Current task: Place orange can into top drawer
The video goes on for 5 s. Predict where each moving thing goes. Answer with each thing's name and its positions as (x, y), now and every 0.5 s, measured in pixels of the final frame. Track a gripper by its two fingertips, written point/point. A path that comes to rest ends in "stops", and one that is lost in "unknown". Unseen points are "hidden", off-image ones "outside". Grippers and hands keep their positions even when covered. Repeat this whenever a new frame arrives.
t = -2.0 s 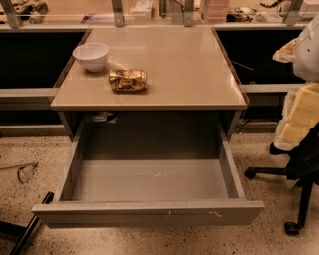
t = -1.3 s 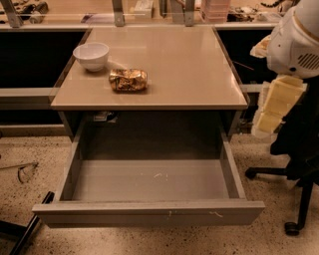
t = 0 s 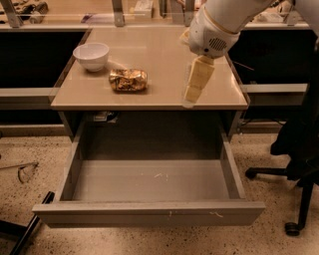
robot gripper: (187, 106)/(180, 39) (162, 102)/(155, 42) (152, 99)/(148, 43) (149, 95)/(149, 44) (147, 95)/(148, 46) (144, 96)/(147, 49) (136, 96)/(140, 52) (129, 96)/(134, 55) (124, 98)/(128, 59) (124, 96)/(127, 65) (123, 94)/(127, 70)

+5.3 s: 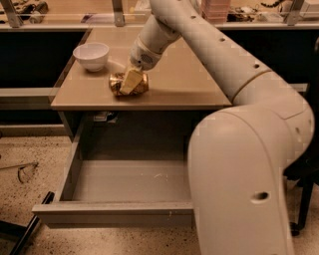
orange can: (129, 84) (136, 86) (141, 99) (143, 115) (142, 126) (141, 133) (143, 137) (147, 146) (150, 150) (152, 153) (155, 156)
robot gripper: (123, 93)/(126, 74) (130, 96)/(133, 77) (134, 109)/(137, 89) (135, 125)/(138, 104) (135, 135)/(137, 115) (134, 142)/(135, 122) (137, 147)/(138, 127) (141, 155)/(142, 135) (145, 160)/(146, 139) (147, 163)/(147, 143) (150, 166)/(150, 146)

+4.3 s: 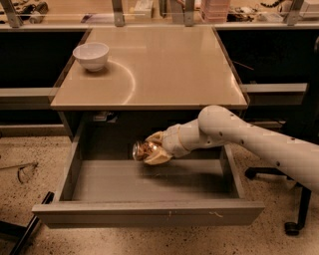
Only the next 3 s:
orange can: (152, 151) (154, 155) (155, 157) stops
robot gripper: (146, 162)/(146, 141) (149, 165)/(149, 145) (150, 167)/(150, 147) (150, 167)/(150, 148) (151, 168)/(151, 148) (151, 169)/(153, 147) (152, 170)/(155, 145)

